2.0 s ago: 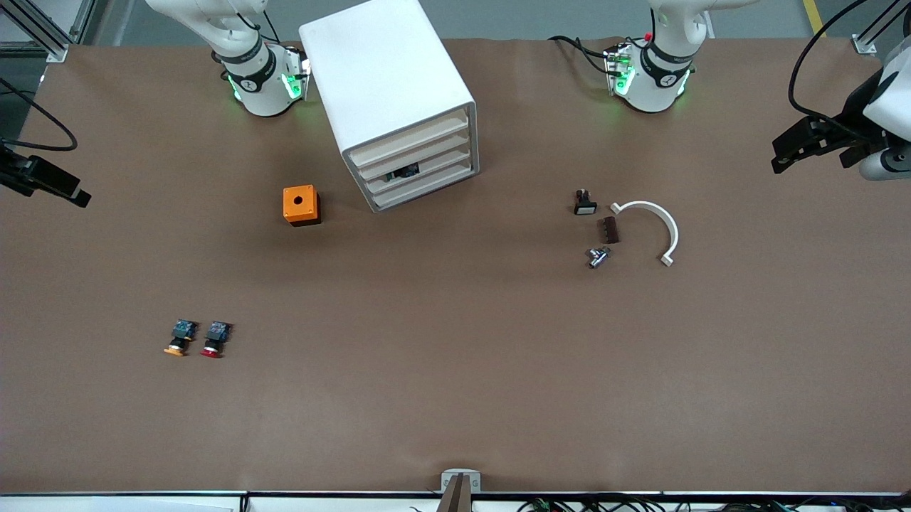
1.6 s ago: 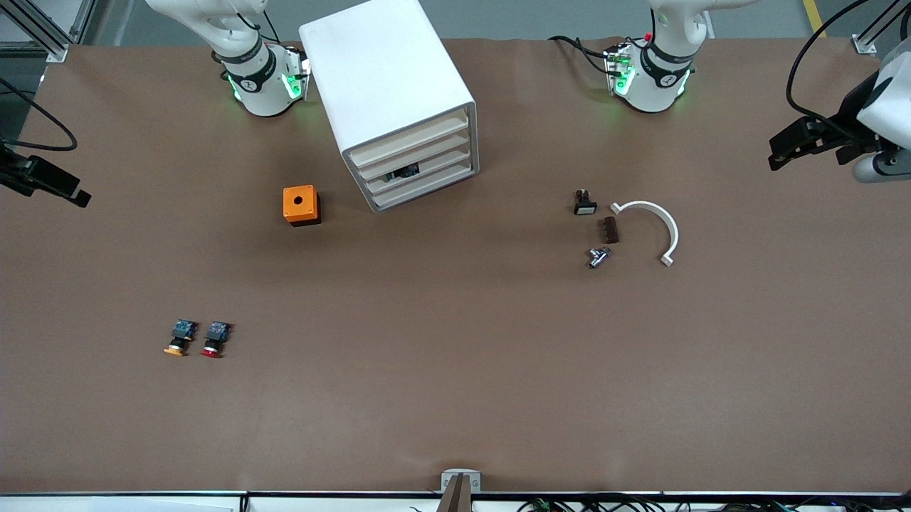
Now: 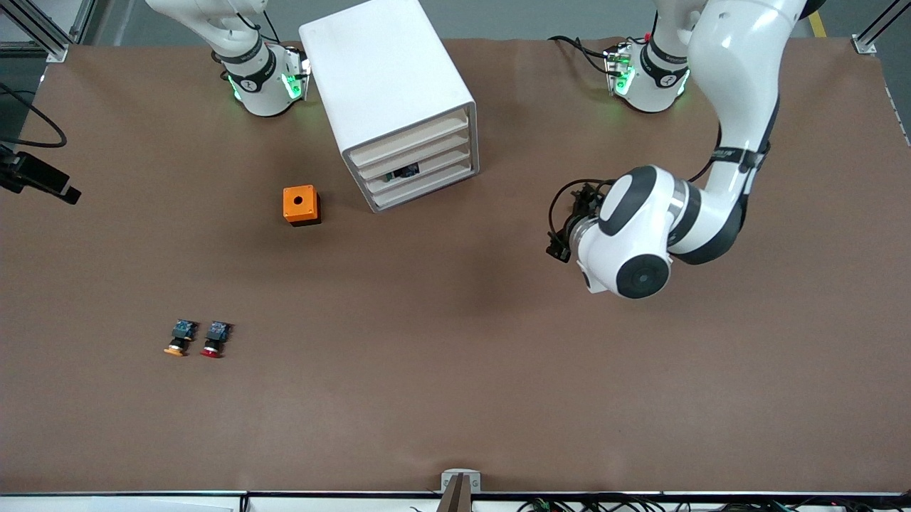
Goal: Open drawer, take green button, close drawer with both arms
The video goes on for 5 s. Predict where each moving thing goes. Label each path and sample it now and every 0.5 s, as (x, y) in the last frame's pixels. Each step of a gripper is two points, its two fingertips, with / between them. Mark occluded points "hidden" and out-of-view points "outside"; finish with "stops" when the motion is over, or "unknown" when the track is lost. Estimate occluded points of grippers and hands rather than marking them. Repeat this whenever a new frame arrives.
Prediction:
green push button: (403, 172) (403, 172) (403, 172) (403, 172) (403, 172) (403, 172) (403, 172) (413, 190) (424, 212) stops
white drawer: (403, 137) (403, 137) (403, 137) (403, 137) (403, 137) (403, 137) (403, 137) (411, 153) (421, 175) stops
robot's left gripper: (551, 232)/(572, 195) (517, 225)/(526, 187) (489, 213)/(491, 182) (476, 202)/(472, 176) (464, 192)/(459, 170) (450, 174)/(446, 157) (442, 160)/(441, 155) (452, 181)/(452, 177) (466, 205)/(465, 200) (477, 227)/(474, 207) (499, 251)/(496, 224)
robot's right gripper: (24, 188)/(76, 198) (24, 187)/(76, 198) (25, 187)/(77, 197) (26, 186)/(77, 197) (25, 186)/(77, 196) (28, 182)/(79, 193) (28, 182)/(79, 192) (29, 181)/(80, 192) (38, 180)/(87, 195) (103, 180)/(143, 206) (198, 205)/(224, 242)

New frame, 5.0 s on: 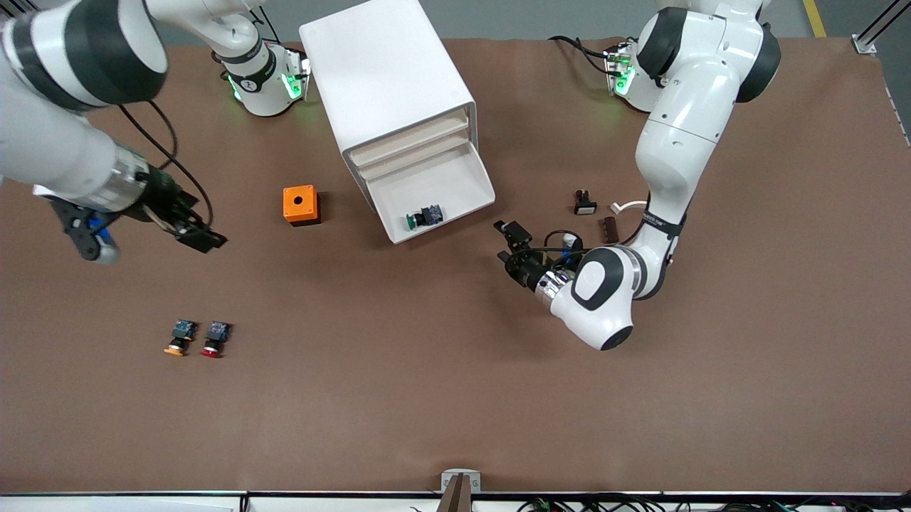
green push button: (424, 218) (424, 218) (424, 218) (424, 218) (424, 218) (424, 218) (424, 218) (424, 218) (423, 216) (400, 228) (331, 262)
robot's left gripper: (499, 251)/(495, 223) (540, 272)/(536, 240) (570, 278)/(566, 241) (588, 282)/(587, 241) (601, 286)/(607, 242) (595, 299)/(606, 255) (591, 302)/(609, 261) (594, 304)/(614, 264) (587, 304)/(608, 264) (587, 305)/(608, 264) (561, 300)/(590, 266)
robot's right gripper: (194, 204)/(221, 241) (269, 219)/(287, 260) (322, 229)/(335, 270) (383, 216)/(396, 254) (409, 202)/(423, 237) (415, 200)/(429, 231) (420, 202)/(432, 228) (422, 207)/(430, 223) (422, 207)/(429, 221) (405, 211)/(417, 224) (321, 253)/(338, 261)

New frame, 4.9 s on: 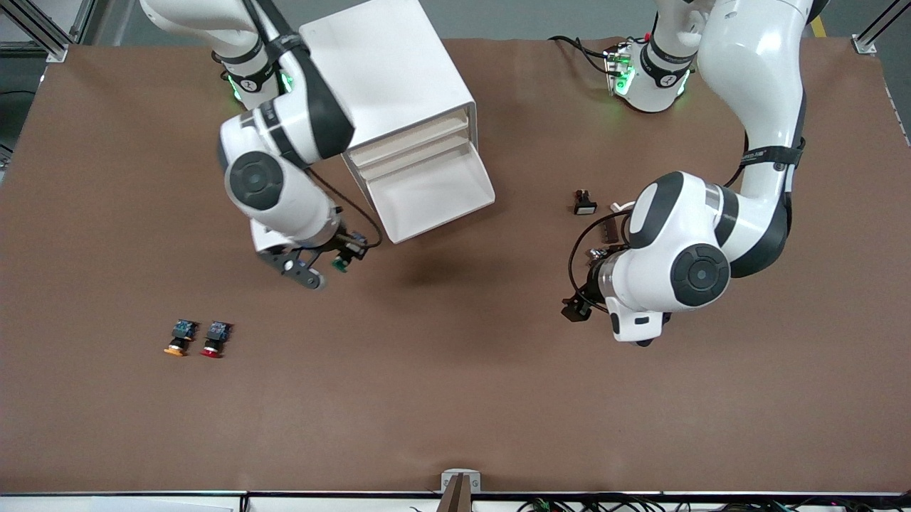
green push button: (346, 255) (269, 296) (245, 324) (249, 333) stops
white drawer: (424, 181) (424, 181) (424, 181) (424, 181) (424, 181) (423, 179) (413, 158) (404, 139) stops
robot's left gripper: (566, 302)/(593, 266) (521, 288)/(553, 261) (488, 277)/(521, 255) (469, 255)/(503, 239) (454, 245)/(489, 232) (444, 231)/(478, 219) (428, 208)/(461, 196) (416, 188)/(448, 174) (414, 184)/(446, 170) (439, 232)/(471, 213) (520, 299)/(551, 272)
robot's right gripper: (339, 244)/(355, 253) (259, 286)/(277, 289) (234, 315)/(252, 317) (237, 327)/(254, 328) (240, 329)/(256, 330) (219, 336)/(252, 340) (166, 334)/(207, 341) (88, 284)/(135, 292) (52, 220)/(102, 228) (29, 205)/(83, 213) (3, 197)/(65, 205)

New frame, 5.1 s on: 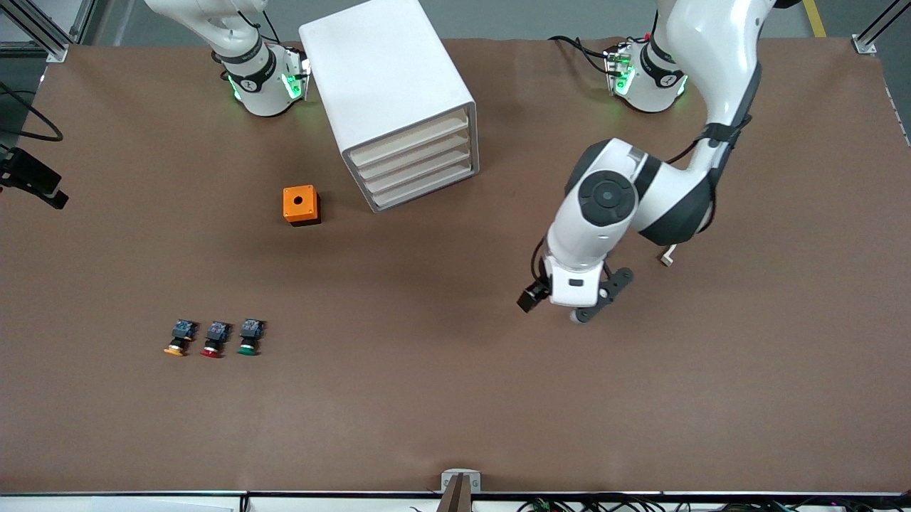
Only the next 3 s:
robot's left gripper: (529, 305)/(560, 277) (596, 320)/(631, 291) (676, 301)/(718, 275) (717, 256)/(768, 234) (754, 218)/(813, 204) (778, 169)/(837, 161) (756, 150)/(816, 147)

